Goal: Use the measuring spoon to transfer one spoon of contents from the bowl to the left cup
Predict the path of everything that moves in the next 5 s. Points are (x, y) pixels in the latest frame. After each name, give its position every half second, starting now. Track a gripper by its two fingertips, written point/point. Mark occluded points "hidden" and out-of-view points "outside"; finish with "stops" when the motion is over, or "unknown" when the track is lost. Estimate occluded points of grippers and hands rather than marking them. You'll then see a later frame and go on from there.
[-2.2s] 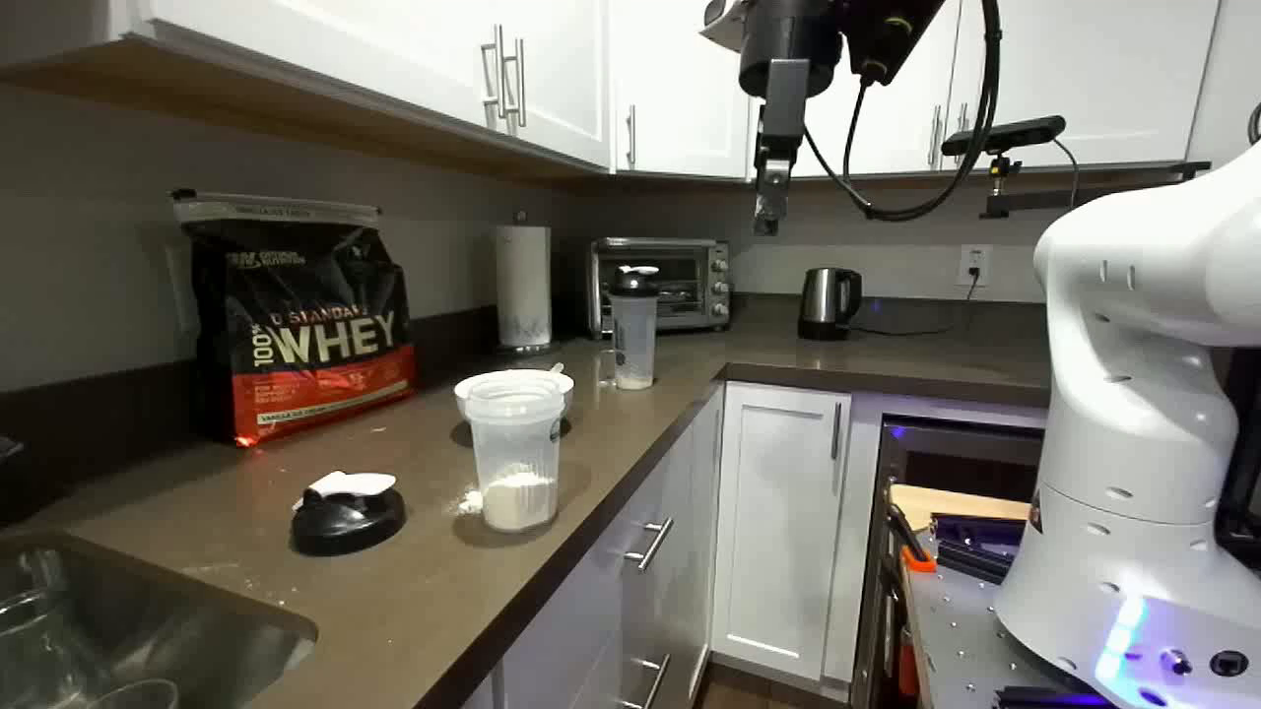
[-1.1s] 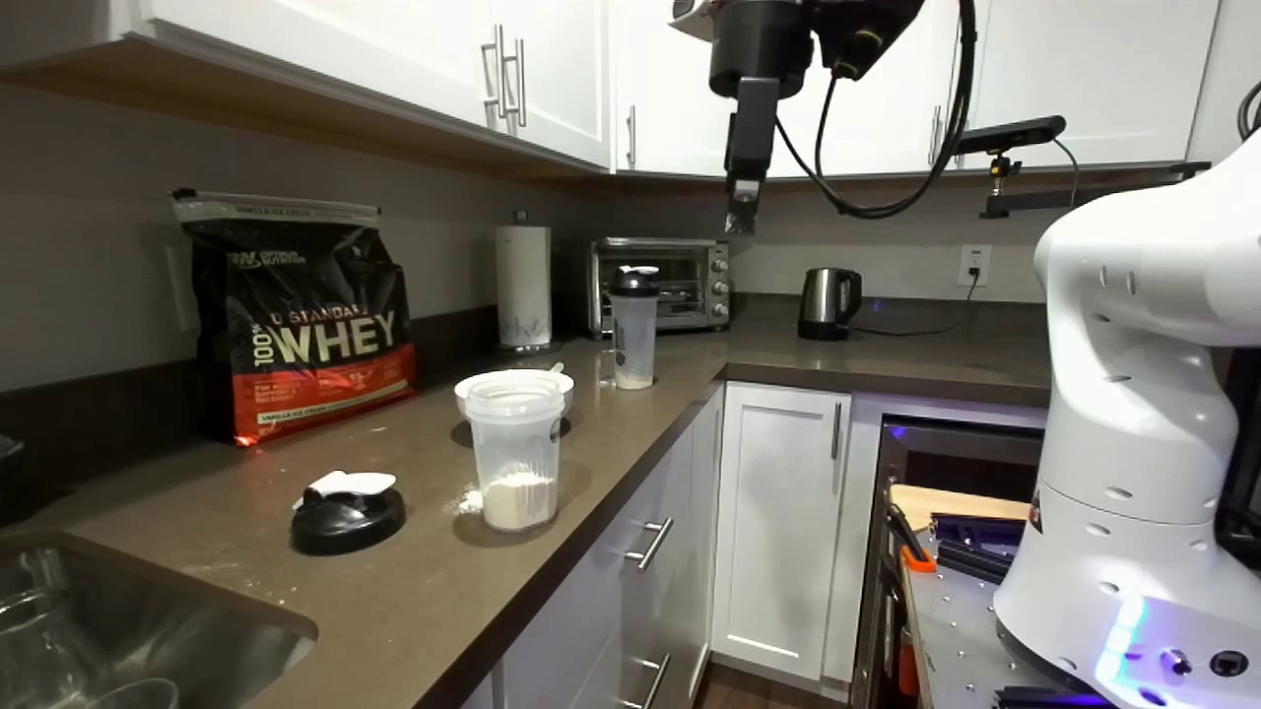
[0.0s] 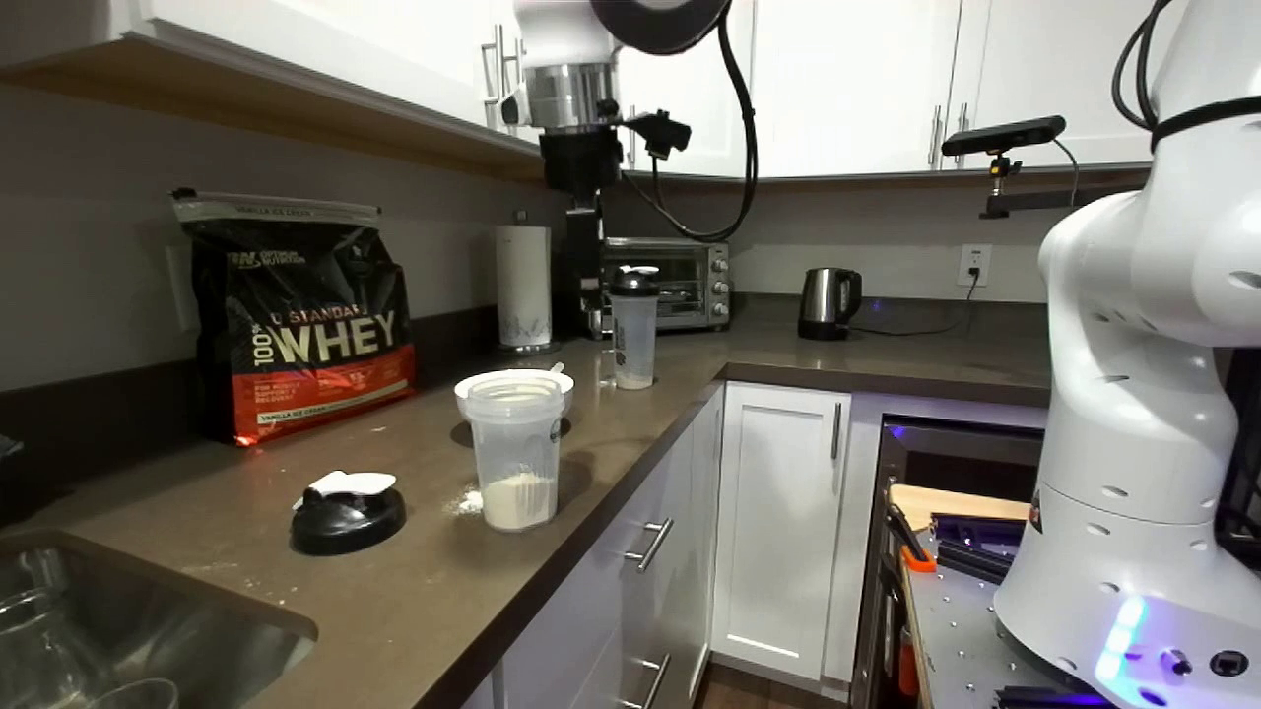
gripper: (597, 281)/(593, 308) (583, 297)/(582, 329) (579, 294)/(579, 329) (558, 296)/(558, 334) (550, 326)/(551, 364) (549, 343)/(560, 379) (549, 342)/(561, 377) (550, 350)/(562, 376) (546, 357)/(555, 375) (544, 366)/(554, 382) (548, 378)/(552, 385)

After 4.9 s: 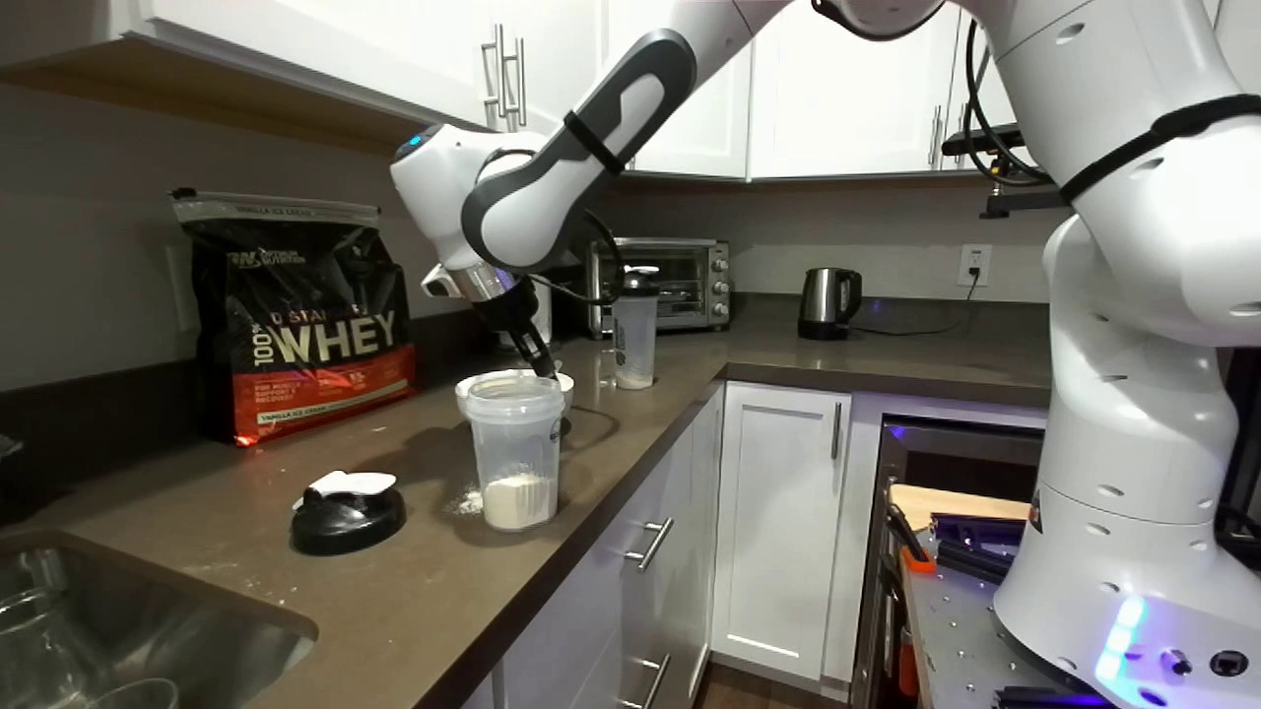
clear plastic measuring scoop: (528, 388) (528, 388) (528, 384) (523, 377) (518, 370) (510, 361) (497, 357) (485, 358) (487, 358) (494, 363) (503, 368)
gripper: (548, 376)/(553, 385) (547, 379)/(550, 385) (545, 378)/(547, 380) (543, 373)/(544, 374) (536, 363)/(537, 365) (529, 353)/(530, 355) (515, 348)/(516, 350) (504, 349)/(505, 352) (506, 350)/(507, 352) (515, 356)/(516, 358) (526, 365)/(527, 367)

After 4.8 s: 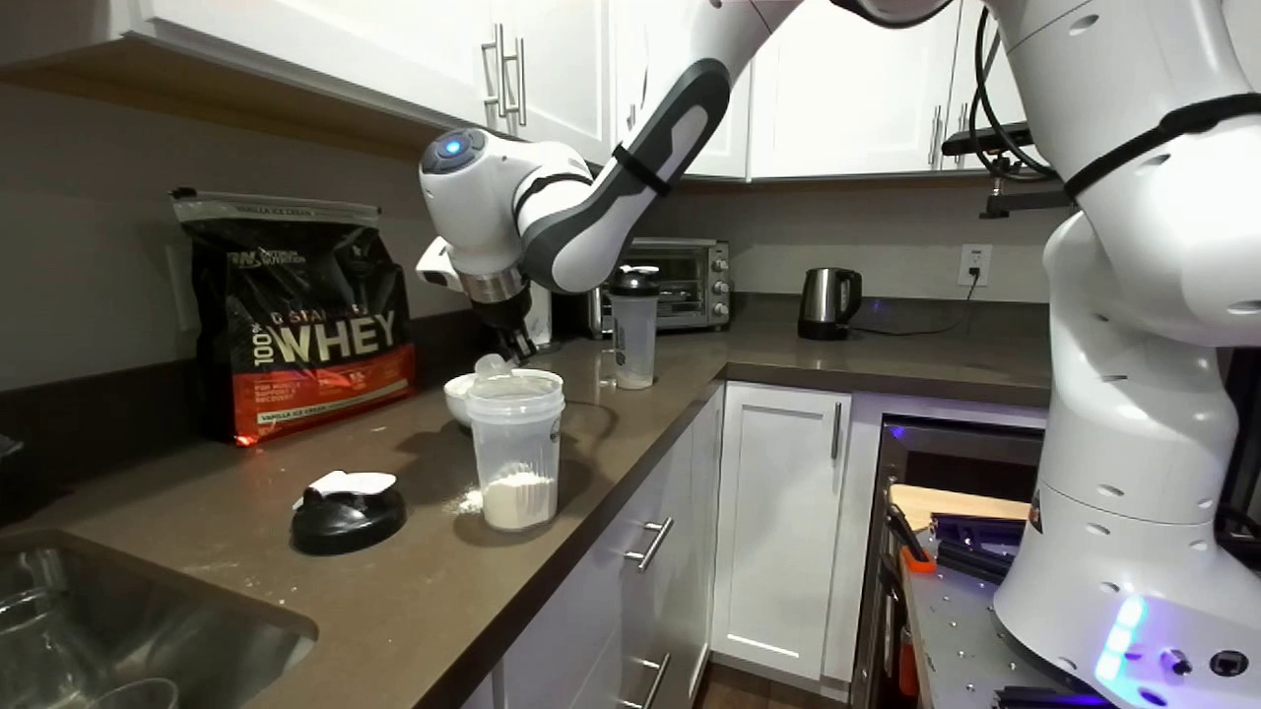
gripper: (520, 360)/(522, 362) (525, 363)/(527, 365) (513, 343)/(514, 345) (507, 350)/(508, 352) (501, 353)/(502, 356) (507, 360)/(508, 363) (514, 373)/(515, 375) (524, 388)/(526, 391) (530, 389)/(531, 391) (526, 383)/(526, 385) (524, 380)/(525, 382)

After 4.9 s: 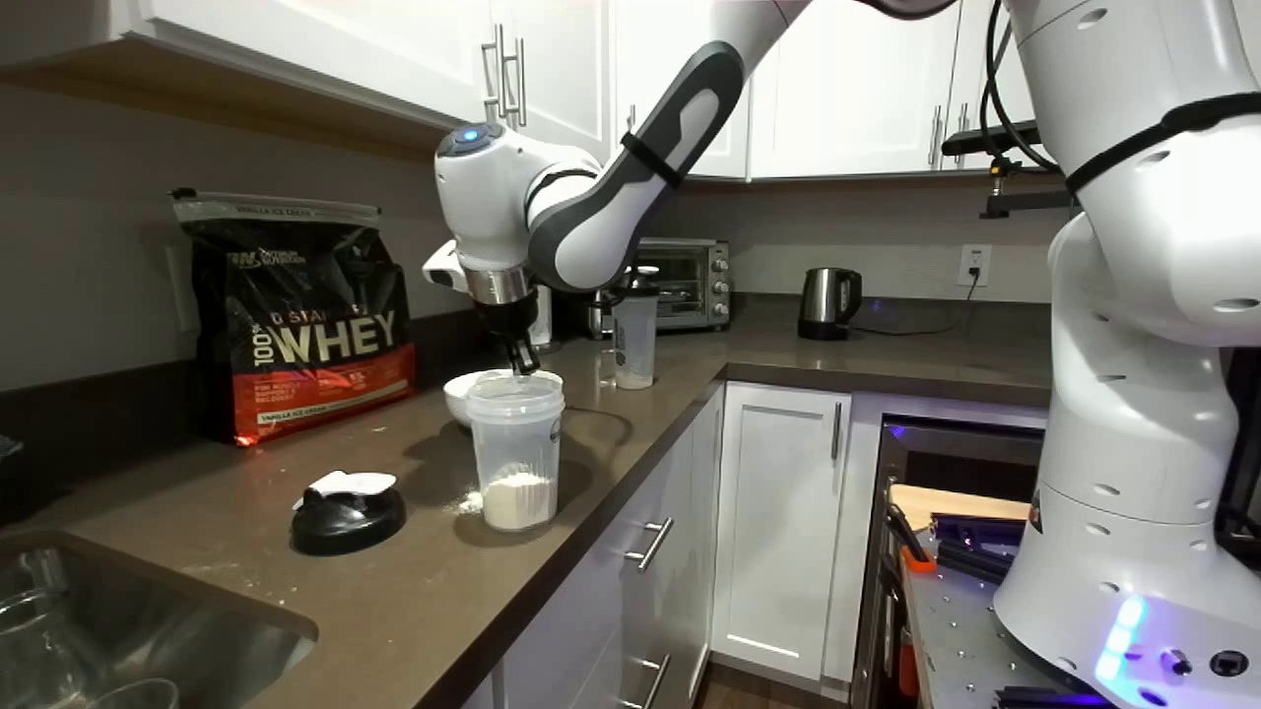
gripper: (522, 380)/(523, 382) (534, 376)/(536, 378) (545, 373)/(546, 376) (548, 377)/(549, 379) (547, 379)/(548, 381) (546, 386)/(547, 388) (546, 386)/(547, 388) (548, 380)/(548, 382) (543, 379)/(544, 381) stops

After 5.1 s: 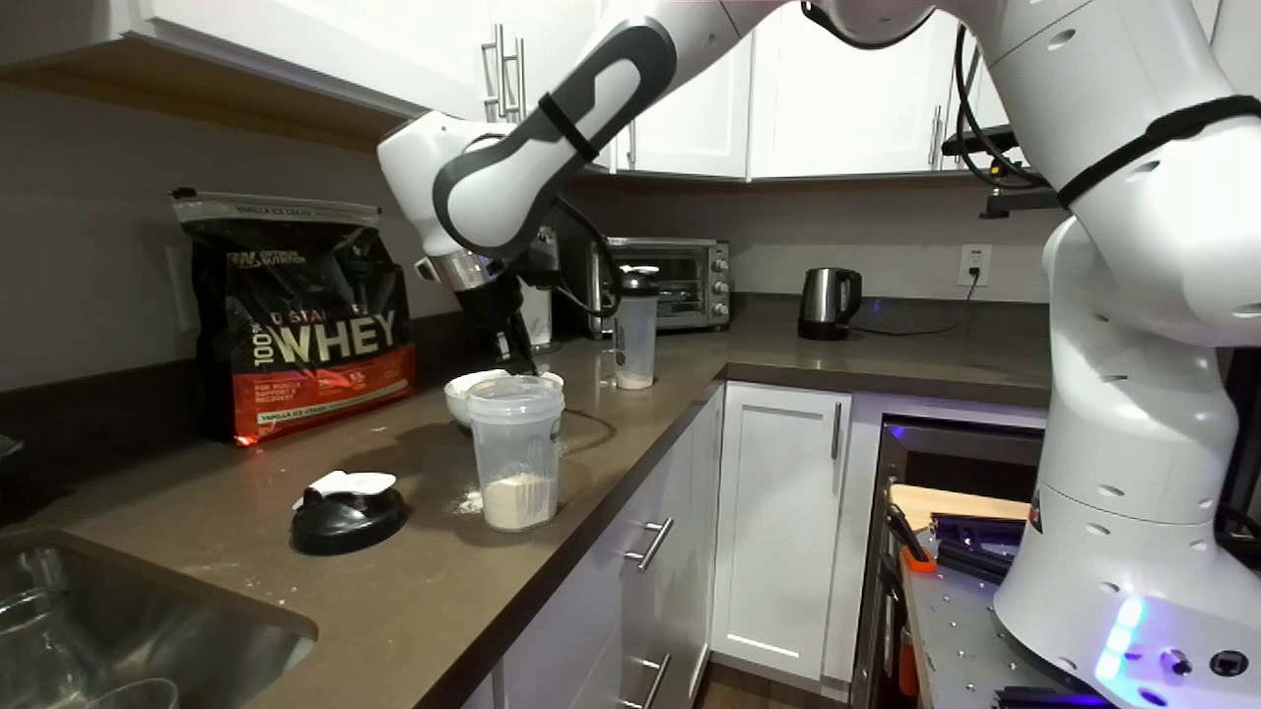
clear plastic measuring scoop: (510, 392) (506, 393) (502, 394) (508, 394) (519, 392) (519, 389) (516, 384) (513, 378) (506, 366) (505, 356) (513, 350)
gripper: (535, 383)/(535, 385) (532, 385)/(532, 387) (527, 390)/(527, 392) (536, 390)/(536, 392) (547, 388)/(546, 390) (548, 386)/(547, 388) (537, 383)/(536, 384) (532, 375)/(531, 377) (527, 365)/(526, 367) (528, 350)/(526, 352) (538, 345)/(536, 346)

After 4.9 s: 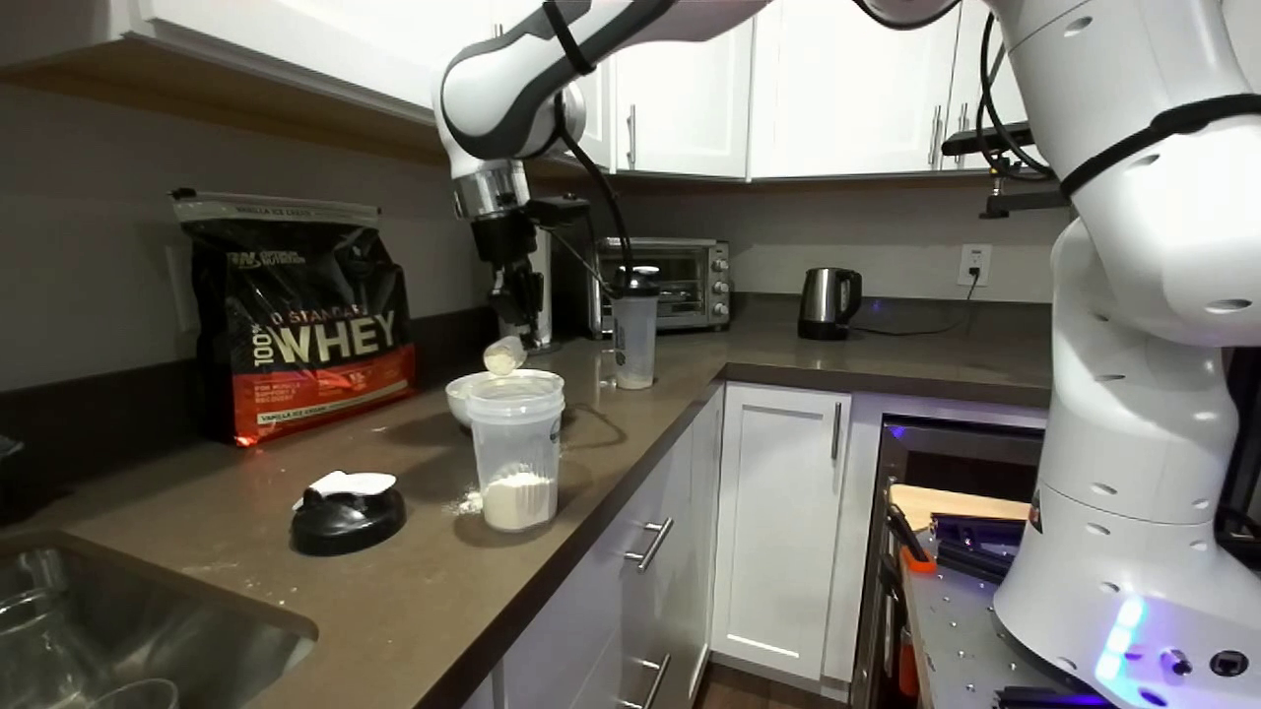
clear plastic measuring scoop: (510, 353) (518, 342) (513, 325) (505, 307) (515, 302) (518, 310) (520, 320) (522, 330) stops
gripper: (534, 348)/(533, 349) (544, 337)/(543, 338) (540, 320)/(539, 320) (532, 302)/(531, 302) (544, 297)/(544, 297) (551, 304)/(551, 305) (560, 310)/(560, 311) (554, 322)/(554, 323) stops

